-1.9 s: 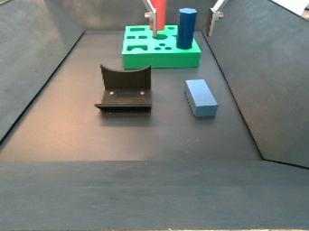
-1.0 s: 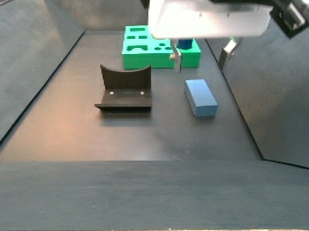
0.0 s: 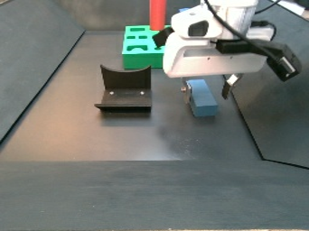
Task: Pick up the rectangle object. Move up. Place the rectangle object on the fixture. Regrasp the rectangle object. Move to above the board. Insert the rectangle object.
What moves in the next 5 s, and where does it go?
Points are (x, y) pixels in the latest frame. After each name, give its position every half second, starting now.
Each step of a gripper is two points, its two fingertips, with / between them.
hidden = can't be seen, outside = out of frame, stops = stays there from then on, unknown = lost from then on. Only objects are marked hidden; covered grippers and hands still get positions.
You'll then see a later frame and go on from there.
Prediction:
light blue rectangular block: (201, 98) (201, 98) (204, 97) (203, 98) (203, 94) (207, 77) (209, 62) (215, 41) (214, 26) (202, 24) (188, 21)
gripper: (188, 101)/(221, 98) (188, 108)/(220, 105) (196, 108)/(211, 106) (196, 109)/(210, 107) (196, 104)/(210, 102) (199, 89)/(214, 88) (201, 74)/(217, 73) (206, 55)/(223, 54) (208, 34)/(227, 34) (191, 33)/(211, 35) (176, 33)/(195, 34)

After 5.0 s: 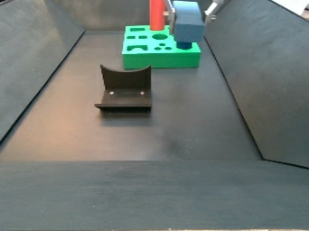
light blue rectangular block: (188, 21) (174, 21) (163, 19) (151, 18) (140, 20) (129, 22) (124, 39) (124, 66) (126, 81) stops
gripper: (176, 33)/(195, 34) (162, 32)/(181, 34) (151, 30)/(171, 31) (140, 29)/(159, 29) (126, 29)/(146, 29) (116, 29)/(136, 29) (117, 54)/(135, 53) (119, 78)/(135, 77) (117, 93)/(133, 92) (106, 86)/(141, 85) (101, 64)/(140, 63)

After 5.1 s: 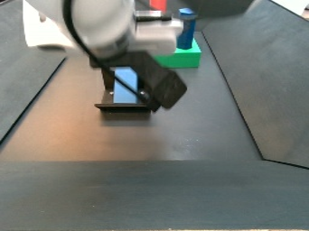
light blue rectangular block: (126, 82) (126, 82) (126, 82) (126, 82) (126, 82) (126, 82) (126, 82) (126, 82) (126, 82) (126, 82) (126, 72)
gripper: (100, 58)/(139, 58) (98, 27)/(139, 25) (101, 8)/(141, 5) (101, 10)/(141, 6) (101, 10)/(142, 6) (101, 8)/(144, 6) (100, 6)/(144, 3) (104, 24)/(145, 20) (108, 55)/(146, 52) (110, 76)/(145, 73) (119, 71)/(135, 70)

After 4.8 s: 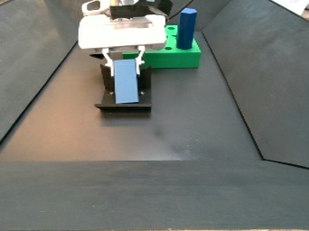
light blue rectangular block: (126, 81) (126, 58) (125, 33) (124, 6) (130, 0) hidden hidden hidden hidden hidden (141, 2)
gripper: (119, 77)/(134, 76) (118, 56)/(135, 56) (117, 26)/(136, 26) outside outside outside outside outside outside outside outside

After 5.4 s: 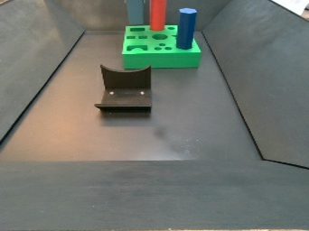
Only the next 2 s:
light blue rectangular block: (135, 6) (137, 12) (137, 14) (137, 18) (139, 23)
gripper: (128, 0)/(140, 0) (130, 7)/(141, 7) (130, 8)/(141, 8) (131, 13)/(141, 13) (133, 17)/(143, 17)

